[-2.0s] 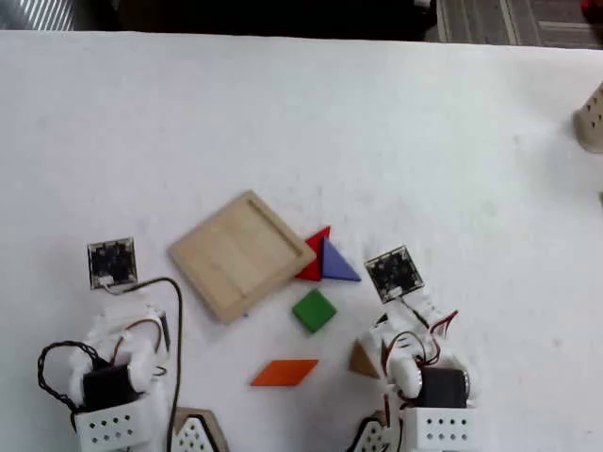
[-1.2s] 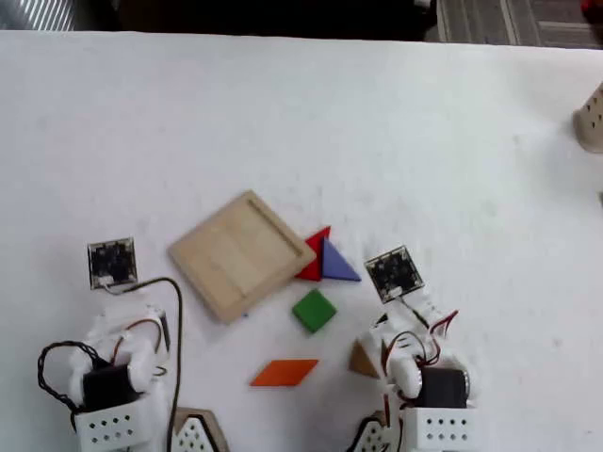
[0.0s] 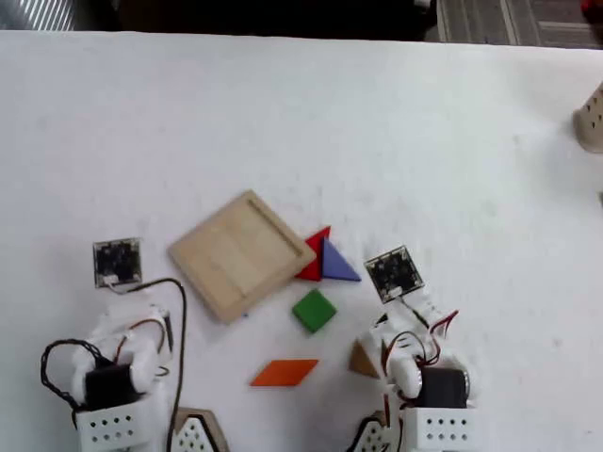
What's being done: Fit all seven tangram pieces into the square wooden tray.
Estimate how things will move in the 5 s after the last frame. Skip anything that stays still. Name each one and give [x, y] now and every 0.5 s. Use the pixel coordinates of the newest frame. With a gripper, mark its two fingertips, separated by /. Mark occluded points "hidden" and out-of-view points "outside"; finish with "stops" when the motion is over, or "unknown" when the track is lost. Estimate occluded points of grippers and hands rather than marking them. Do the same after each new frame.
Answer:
square wooden tray: [242, 256] [242, 256] [242, 256] [242, 256] [242, 256] [242, 256] [239, 253] [218, 264] [187, 260] [157, 256] [139, 253]
left gripper: [136, 305]/[147, 303] [150, 292]/[167, 276] [156, 279]/[199, 253] [147, 262]/[199, 241] [176, 235]/[207, 236] [196, 221]/[213, 234] [198, 219]/[207, 229] [171, 235]/[180, 245] [144, 237]/[156, 244] [118, 238]/[131, 243] [109, 236]/[126, 240]
right gripper: [398, 315]/[408, 311] [405, 314]/[415, 310] [415, 314]/[425, 311] [420, 314]/[430, 311] stops

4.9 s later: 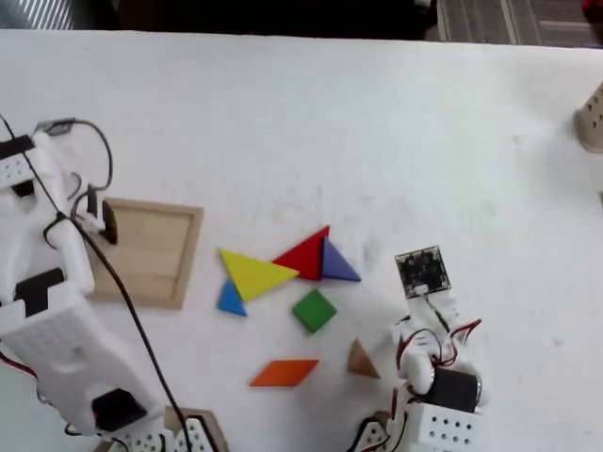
purple triangle: [337, 264] [337, 264] [337, 264] [337, 264] [337, 264] [337, 264] [337, 264] [339, 265] [342, 266] hidden [258, 228]
left gripper: [98, 239]/[114, 243] [155, 227]/[172, 233] [213, 232]/[229, 240] [274, 252]/[292, 264] [322, 258]/[368, 266] [322, 266]/[360, 276] [326, 269]/[363, 278] [330, 268]/[355, 274] [335, 268]/[348, 271] [325, 261]/[335, 265] [266, 237]/[277, 238]

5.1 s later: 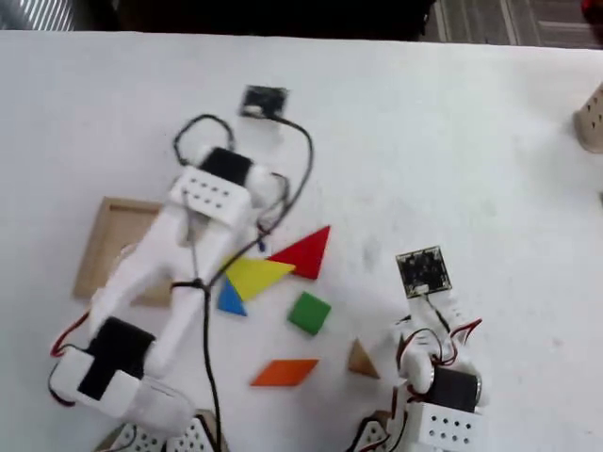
purple triangle: [258, 228] [158, 238] [147, 245] [135, 252] [134, 253] [134, 253] hidden hidden hidden [134, 253] [134, 253]
left gripper: [252, 231]/[263, 232] [151, 241]/[162, 236] [139, 247]/[151, 241] [128, 253]/[139, 246] [64, 229]/[90, 216] [109, 198]/[141, 190] [162, 224]/[183, 217] [143, 252]/[157, 248] [125, 266]/[138, 261] [106, 273]/[118, 267] [97, 265]/[108, 260]

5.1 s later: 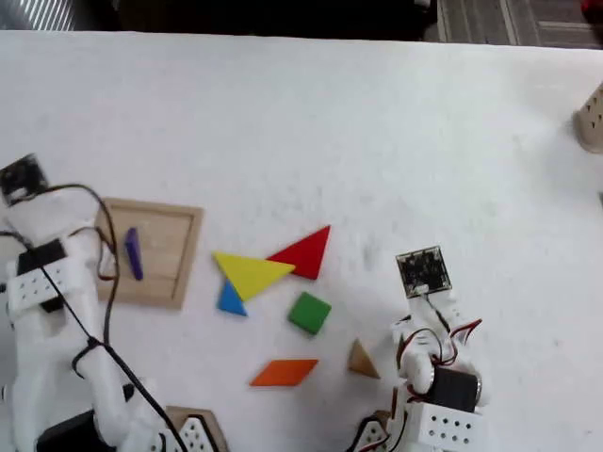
purple triangle: [134, 253] [134, 253] hidden [119, 261] hidden [118, 263] [103, 276] stops
left gripper: [95, 264]/[106, 258] [138, 250]/[149, 247] [139, 251]/[150, 249] [125, 249]/[136, 246] [137, 242]/[147, 239] [126, 245]/[137, 241] [109, 256]/[119, 252] [103, 251]/[114, 247] [92, 236]/[107, 231] [77, 223]/[101, 219] [78, 224]/[103, 223]

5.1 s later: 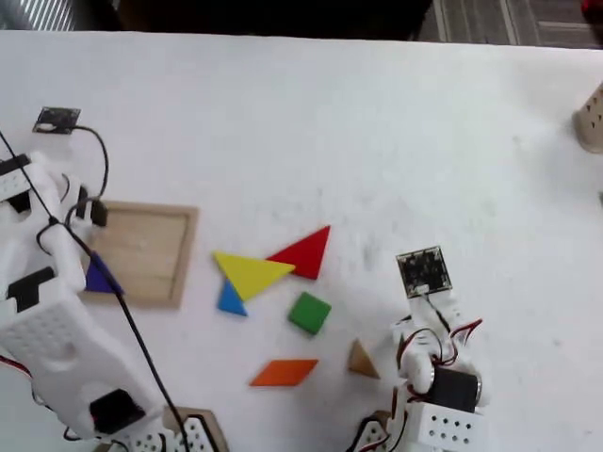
square wooden tray: [134, 253] [113, 249] [102, 250] [92, 251] stops
purple triangle: [99, 277] [78, 274] [69, 278] [62, 281] stops
orange parallelogram: [285, 372] [285, 372] [285, 372] [285, 372] [285, 372] hidden hidden hidden hidden hidden [162, 264]
left gripper: [79, 225]/[104, 224] [72, 221]/[83, 221] [55, 227]/[71, 227] [38, 234]/[61, 233] [35, 259]/[66, 252] [66, 316]/[99, 308] [56, 327]/[85, 316] [56, 327]/[85, 315] [56, 327]/[85, 315] [48, 325]/[76, 313] [28, 327]/[52, 315]
right gripper: [420, 314]/[431, 311] [420, 314]/[431, 311] [403, 311]/[425, 291] [377, 312]/[403, 274] [315, 335]/[323, 281] [284, 378]/[279, 329] [275, 384]/[269, 337] [278, 385]/[276, 350] [270, 370]/[270, 344] [227, 320]/[234, 296] [159, 277]/[172, 254]

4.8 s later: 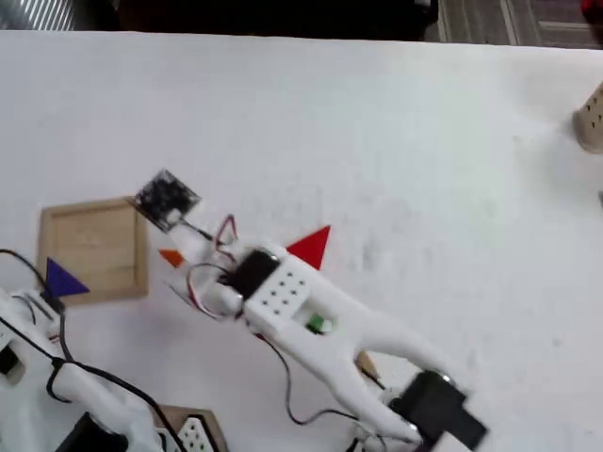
orange parallelogram: [188, 265] [122, 263] [98, 262] [101, 261] [104, 261] [104, 261] [104, 261] [106, 260] [111, 258] [116, 255] hidden
left gripper: [38, 322]/[64, 309] [13, 335]/[33, 323] [3, 334]/[19, 323] [1, 325]/[15, 312] [0, 315]/[11, 302] [33, 294]/[46, 282] [66, 272]/[81, 262] [87, 257]/[103, 248] [90, 251]/[107, 242] [92, 245]/[111, 237] [110, 255]/[132, 253]
right gripper: [184, 278]/[197, 255] [121, 276]/[134, 253] [120, 256]/[135, 235] [160, 226]/[178, 207] [201, 195]/[221, 178] [245, 232]/[262, 217] [288, 268]/[303, 256] [315, 290]/[327, 280] stops

